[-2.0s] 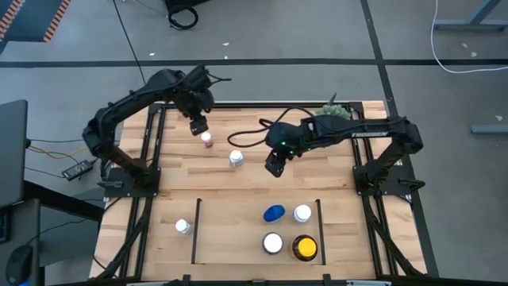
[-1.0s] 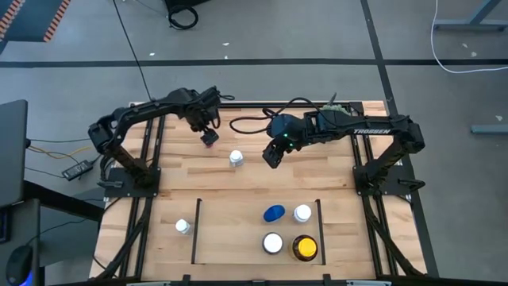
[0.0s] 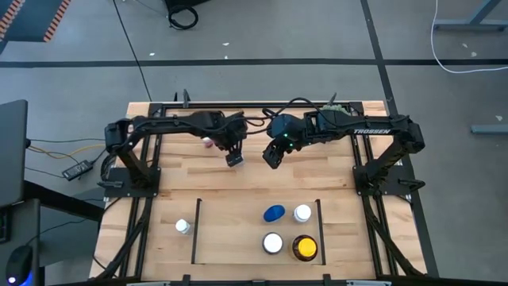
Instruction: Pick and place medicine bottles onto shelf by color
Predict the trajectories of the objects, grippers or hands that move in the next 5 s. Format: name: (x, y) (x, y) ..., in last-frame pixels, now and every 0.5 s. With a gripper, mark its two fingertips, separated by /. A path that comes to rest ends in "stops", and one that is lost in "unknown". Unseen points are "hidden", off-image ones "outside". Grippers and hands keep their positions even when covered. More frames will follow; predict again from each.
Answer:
white medicine bottle: (236, 159) hidden hidden hidden hidden hidden (243, 202) hidden hidden hidden hidden
robot's left gripper: (233, 145)/(238, 157) (233, 148)/(238, 160) (235, 151)/(238, 158) (234, 147)/(237, 155) (235, 152)/(238, 161) (235, 166)/(238, 175) (233, 190)/(237, 200) (240, 199)/(242, 211) (244, 203)/(245, 215) (240, 202)/(241, 214) (240, 206)/(241, 218)
robot's right gripper: (264, 152)/(271, 144) (265, 153)/(271, 145) (265, 153)/(271, 144) (277, 154)/(284, 145) (292, 142)/(300, 134) stops

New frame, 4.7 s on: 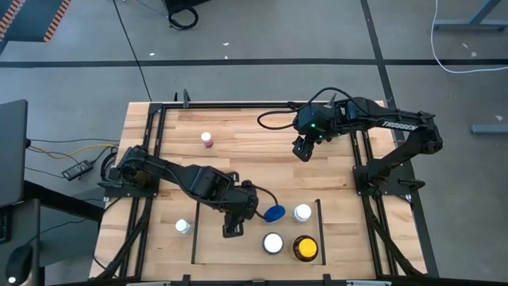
robot's left gripper: (241, 203)/(242, 216) (240, 205)/(241, 219) (240, 205)/(241, 222) (239, 201)/(241, 216) (237, 192)/(238, 207) (230, 183)/(231, 196) (235, 192)/(236, 205) (225, 190)/(225, 202) (206, 194)/(209, 206) (190, 198)/(192, 211) (166, 197)/(164, 211)

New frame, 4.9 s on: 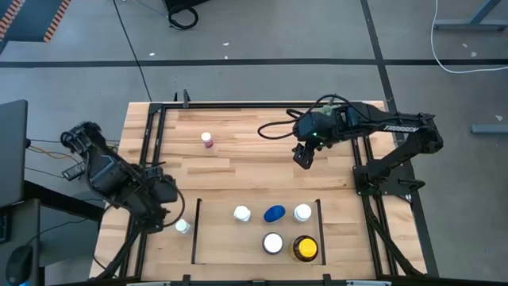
white medicine bottle: (183, 227) (183, 227) (183, 227) (183, 227) (183, 227) (183, 227) (183, 229) (180, 231) (168, 229) hidden hidden
robot's left gripper: (169, 199)/(170, 213) (168, 202)/(163, 218) (176, 211)/(168, 226) (182, 218)/(173, 231) (185, 221)/(176, 234) (187, 221)/(179, 234) (187, 222)/(180, 235) (187, 228)/(182, 238) (169, 225)/(163, 237) (185, 222)/(181, 235) (226, 228)/(223, 242)
robot's right gripper: (293, 151)/(298, 141) (292, 139)/(300, 131) (292, 137)/(301, 130) (291, 138)/(301, 132) (291, 145)/(300, 138) stops

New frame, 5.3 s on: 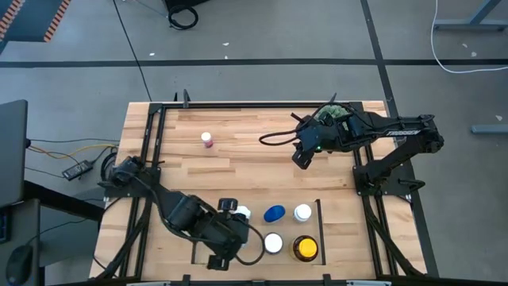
robot's left gripper: (239, 231)/(238, 245) (242, 236)/(240, 250) (241, 236)/(238, 252) (241, 235)/(238, 251) (239, 236)/(237, 253) (230, 198)/(230, 215) (215, 132)/(219, 144) (195, 138)/(199, 147) (193, 128)/(200, 136) (202, 124)/(210, 129) (202, 124)/(211, 129)
robot's right gripper: (294, 144)/(301, 134) (294, 144)/(301, 134) (294, 144)/(301, 134) (294, 144)/(301, 134) (295, 144)/(302, 134) (295, 144)/(302, 134) (294, 144)/(302, 135) (294, 144)/(304, 137) (294, 130)/(304, 126) (271, 120)/(279, 113) (267, 121)/(275, 116)

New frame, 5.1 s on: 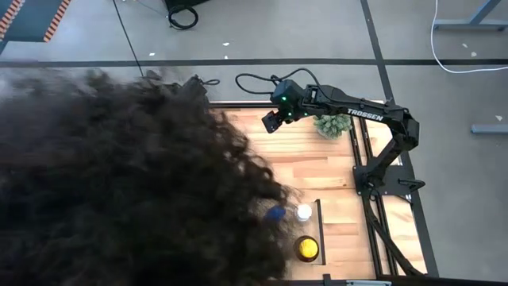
pink bottle with white cap: hidden (207, 140) (207, 140) hidden (207, 140) hidden hidden hidden (205, 148) (204, 168) (203, 188)
robot's left gripper: (202, 123)/(210, 129) (198, 134)/(207, 141) (202, 136)/(213, 144) (203, 132)/(215, 142) (206, 136)/(216, 145) (206, 139)/(215, 147) (208, 142)/(214, 147) (203, 140)/(209, 145) (201, 141)/(205, 147) (198, 154)/(200, 163) (197, 181)/(200, 191)
robot's right gripper: (267, 121)/(275, 116) (268, 118)/(276, 114) (267, 119)/(276, 114) (267, 121)/(275, 116) (267, 121)/(275, 116) (267, 121)/(276, 116) (267, 120)/(276, 116) (267, 120)/(276, 117) (262, 134)/(271, 131) (261, 157)/(269, 151) (265, 162)/(273, 155)

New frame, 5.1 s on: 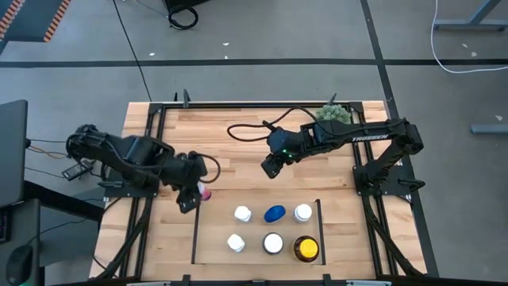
pink bottle with white cap: (203, 192) (206, 206) (210, 218) (212, 229) (210, 233) hidden hidden hidden hidden hidden hidden
robot's left gripper: (198, 185)/(201, 195) (202, 201)/(204, 210) (205, 212)/(207, 223) (208, 222)/(209, 234) (206, 226)/(208, 239) (205, 230)/(206, 244) (205, 229)/(207, 243) (208, 229)/(209, 243) (205, 235)/(207, 248) (208, 237)/(211, 249) (210, 236)/(214, 249)

